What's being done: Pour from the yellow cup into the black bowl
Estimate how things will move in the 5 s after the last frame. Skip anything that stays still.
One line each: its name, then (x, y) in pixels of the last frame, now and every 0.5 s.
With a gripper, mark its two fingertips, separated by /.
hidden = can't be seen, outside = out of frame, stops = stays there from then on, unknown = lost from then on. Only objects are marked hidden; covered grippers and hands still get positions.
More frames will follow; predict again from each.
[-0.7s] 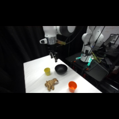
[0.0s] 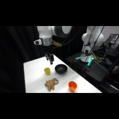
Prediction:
yellow cup: (47, 72) (47, 72) (47, 72) (47, 72) (47, 72) (48, 72) (46, 67) (50, 66) (56, 66) (61, 67) (60, 67)
gripper: (48, 60)/(51, 64) (45, 64)/(48, 68) (47, 67)/(49, 72) (49, 71)/(51, 75) (49, 72)/(50, 75) (48, 73)/(48, 73) (47, 69)/(47, 69) (51, 63)/(51, 63) (60, 66)/(61, 66) stops

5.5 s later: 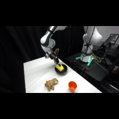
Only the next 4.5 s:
yellow cup: (60, 67) (56, 66) (53, 63) (50, 62) (45, 64) (43, 68) (46, 71) (47, 72) stops
gripper: (60, 66)/(60, 66) (56, 66)/(56, 66) (53, 63)/(53, 63) (51, 61)/(51, 62) (44, 64)/(44, 64) (44, 69)/(44, 70) (46, 72)/(46, 72) (47, 73)/(48, 74) (47, 73)/(47, 73) (46, 69)/(47, 74)

